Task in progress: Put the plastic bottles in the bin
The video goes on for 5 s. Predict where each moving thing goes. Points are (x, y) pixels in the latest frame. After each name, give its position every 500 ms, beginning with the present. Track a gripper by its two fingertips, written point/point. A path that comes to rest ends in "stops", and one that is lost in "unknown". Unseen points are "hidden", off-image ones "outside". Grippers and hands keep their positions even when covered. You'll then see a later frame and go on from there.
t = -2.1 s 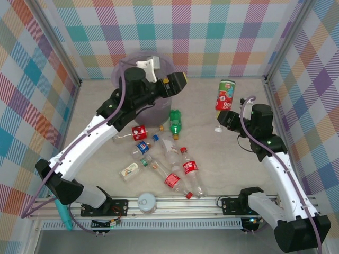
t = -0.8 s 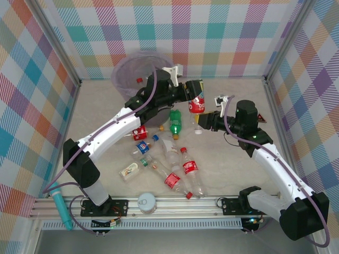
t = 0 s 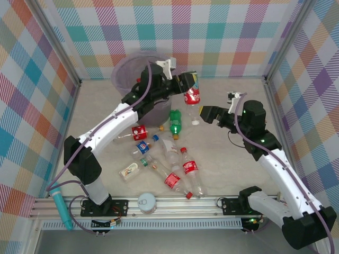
bottle with red-green label and white cap: (192, 96) (163, 79) (134, 63) (135, 66) (146, 79) (150, 87) (151, 87) hidden hidden hidden hidden
clear cola bottle with red cap: (193, 174) (193, 174) (193, 174) (193, 174) (193, 174) (193, 174) (193, 174) (193, 174) (193, 174) (199, 170) (215, 147)
robot's left gripper: (187, 80)/(194, 78) (153, 52)/(158, 48) (120, 46)/(126, 41) (124, 54)/(130, 51) (144, 65)/(150, 64) (148, 77)/(154, 77) (145, 77)/(158, 78) (128, 66)/(146, 66) (118, 104)/(134, 97) (127, 112)/(143, 106) (145, 98)/(163, 95)
robot's right gripper: (200, 109)/(213, 110) (217, 109)/(233, 112) (215, 109)/(232, 113) (211, 105)/(228, 110) (209, 105)/(225, 111) (207, 106)/(223, 112) (206, 107)/(221, 113) (204, 123)/(220, 127) (195, 181)/(212, 179) (192, 180)/(206, 179) (206, 161)/(214, 163)

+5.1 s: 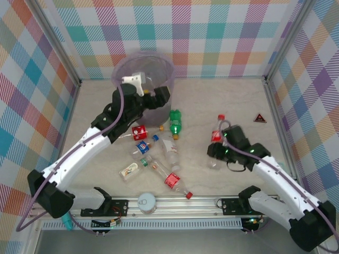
clear cola bottle with red cap: (217, 143) (216, 105) (203, 107) (199, 109) (198, 109) (186, 98) (156, 68) (144, 58) (147, 66) (151, 76) (152, 83)
robot's left gripper: (148, 92)/(166, 89) (180, 74)/(196, 74) (196, 90)/(210, 88) (203, 94)/(211, 92) (200, 93)/(209, 91) (195, 92)/(204, 90) (160, 54)/(169, 50) (128, 31)/(137, 27) (146, 53)/(155, 51) (151, 66)/(160, 65) (151, 69)/(165, 68)
robot's right gripper: (209, 151)/(217, 154) (207, 110)/(213, 112) (195, 119)/(199, 118) (192, 121)/(196, 120) (192, 122)/(203, 119) (208, 118)/(224, 117) (215, 115)/(232, 116) (215, 116)/(232, 117) (211, 116)/(228, 118) (207, 116)/(223, 118) (204, 116)/(220, 118)

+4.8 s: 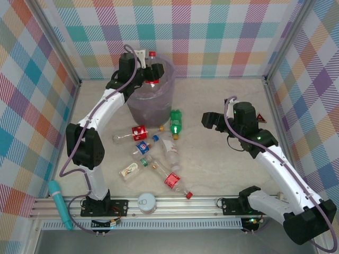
clear cola bottle with red cap: (168, 176) (168, 176) (168, 176) (168, 176) (168, 176) (168, 176) (168, 175) (179, 161) (194, 140) (198, 126) (195, 122)
robot's left gripper: (152, 68)/(163, 68) (149, 63)/(163, 62) (135, 63)/(153, 64) (114, 95)/(134, 94) (122, 137)/(137, 131) (121, 141)/(136, 135) (117, 139)/(132, 132) (112, 133)/(128, 125) (114, 115)/(129, 106) (168, 106)/(182, 102) (188, 116)/(201, 114)
robot's right gripper: (204, 116)/(220, 118) (205, 116)/(221, 118) (207, 118)/(223, 120) (191, 148)/(206, 148) (182, 154)/(195, 152) (172, 180)/(186, 172) (175, 191)/(187, 183) (184, 182)/(192, 177) (200, 153)/(209, 152) (197, 142)/(205, 141) (194, 139)/(201, 138)

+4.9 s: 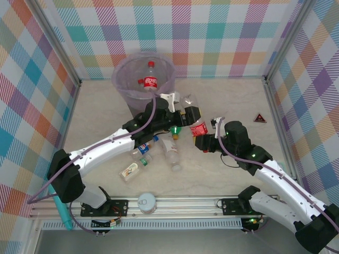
clear cola bottle with red cap: (195, 122) (194, 121) (192, 111) (144, 47) (128, 52) (144, 71) (151, 82) stops
robot's left gripper: (186, 115)/(200, 112) (193, 112)/(201, 110) (191, 100)/(198, 98) (139, 38)/(144, 34) (123, 42)/(129, 40) (144, 63)/(151, 63) (153, 78)/(159, 79) (153, 80)/(166, 81) (135, 61)/(154, 63) (121, 124)/(137, 117) (136, 136)/(146, 126)
robot's right gripper: (194, 139)/(202, 138) (192, 138)/(199, 138) (199, 116)/(216, 115) (210, 111)/(228, 114) (209, 112)/(227, 115) (205, 113)/(223, 116) (209, 136)/(226, 136) (203, 146)/(219, 145) (199, 152)/(212, 153) (172, 156)/(185, 155) (165, 154)/(175, 153)

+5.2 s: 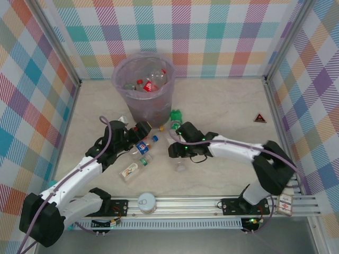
clear bottle with white label: (176, 150) (198, 150) (190, 151) (188, 149) (167, 131) (140, 111) (127, 81) (135, 58) (140, 70) (141, 78) (140, 83)
robot's left gripper: (139, 137)/(150, 127) (160, 134)/(173, 128) (178, 139)/(191, 133) (186, 137)/(194, 133) (181, 133)/(188, 129) (139, 108)/(148, 103) (110, 67)/(123, 64) (122, 37)/(136, 36) (136, 51)/(148, 54) (137, 62)/(149, 64) (135, 62)/(154, 65)
robot's right gripper: (171, 153)/(180, 152) (193, 155)/(201, 155) (187, 156)/(193, 155) (184, 153)/(191, 151) (187, 148)/(200, 144) (194, 114)/(210, 116) (196, 111)/(212, 112) (198, 112)/(214, 114) (196, 113)/(212, 116) stops

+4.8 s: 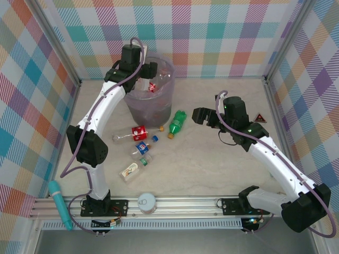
clear bottle with white label: (142, 81) (136, 85) (131, 87) stops
green bottle with yellow cap: (177, 123) (177, 123) (177, 123) (175, 123) (182, 125) (190, 135) (198, 144) (188, 140) (188, 140) (185, 135) (179, 126)
robot's left gripper: (135, 63)/(152, 66) (127, 58)/(150, 61) (127, 115)/(143, 110) (138, 133)/(150, 125) (139, 132)/(153, 125) (152, 136)/(164, 128) (171, 138)/(183, 129) (183, 136)/(194, 129) (185, 136)/(193, 132) (181, 134)/(188, 129) (177, 126)/(185, 123)
robot's right gripper: (195, 113)/(210, 116) (192, 115)/(207, 119) (178, 127)/(189, 133) (169, 122)/(180, 128) (177, 128)/(185, 132) (192, 146)/(200, 147) (193, 151)/(201, 151) (184, 147)/(190, 145) (184, 147)/(190, 145) (191, 146)/(202, 142) (207, 109)/(221, 112)

